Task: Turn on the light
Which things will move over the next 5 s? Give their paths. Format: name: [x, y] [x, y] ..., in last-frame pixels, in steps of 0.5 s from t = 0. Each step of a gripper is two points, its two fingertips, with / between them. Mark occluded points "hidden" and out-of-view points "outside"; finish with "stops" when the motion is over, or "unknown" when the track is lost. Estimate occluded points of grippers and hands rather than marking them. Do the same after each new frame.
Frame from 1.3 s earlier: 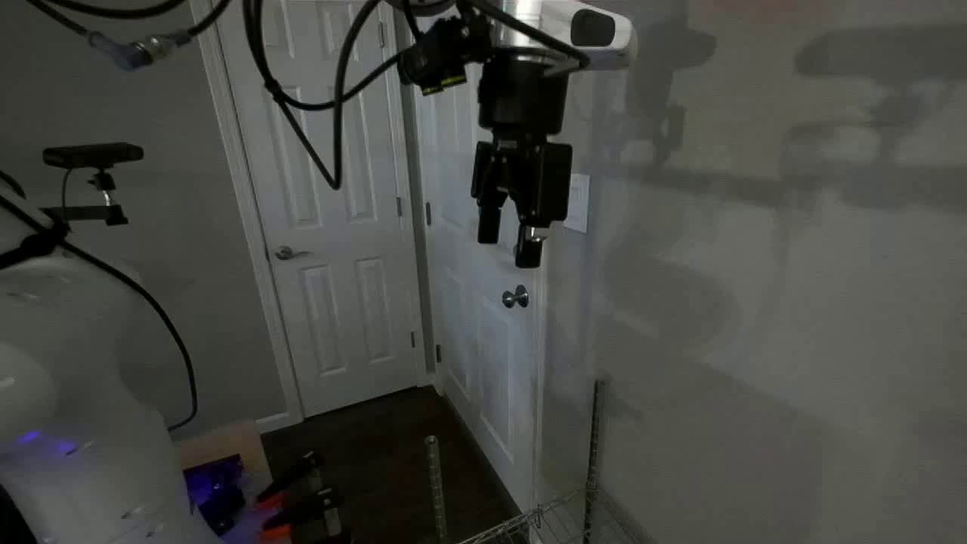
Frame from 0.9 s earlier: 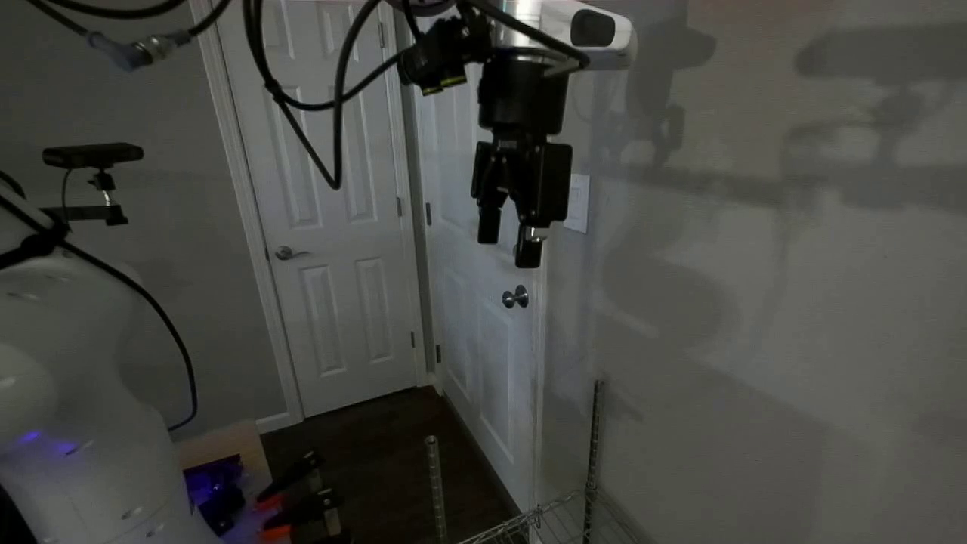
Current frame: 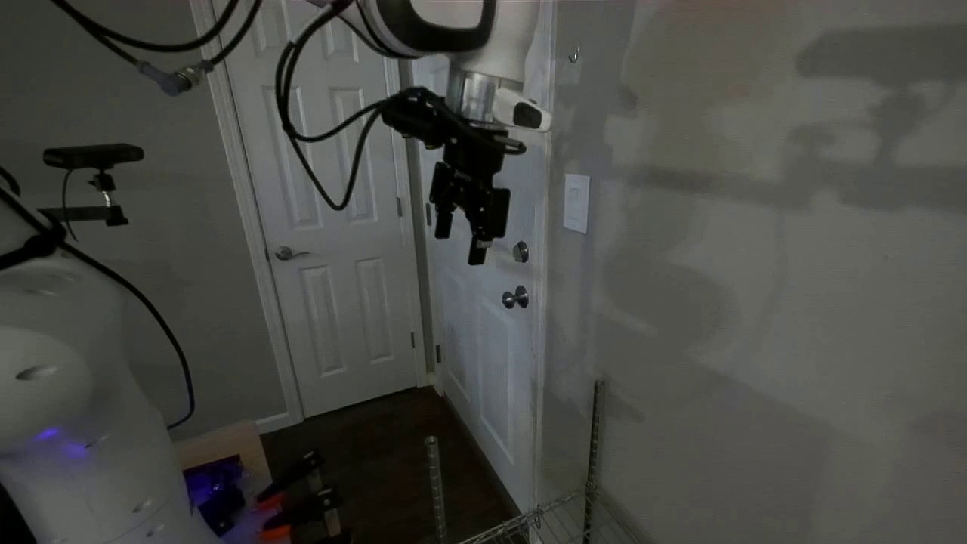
black robot gripper: [441, 236]/[476, 263] [392, 233]/[432, 255] [388, 235]/[430, 257] [410, 238]/[443, 259] [426, 243]/[439, 250] [479, 232]/[482, 233] [510, 221]/[513, 222] [540, 209]/[543, 211] [556, 204]/[559, 206] [565, 202]/[568, 204] [571, 201]/[574, 202]

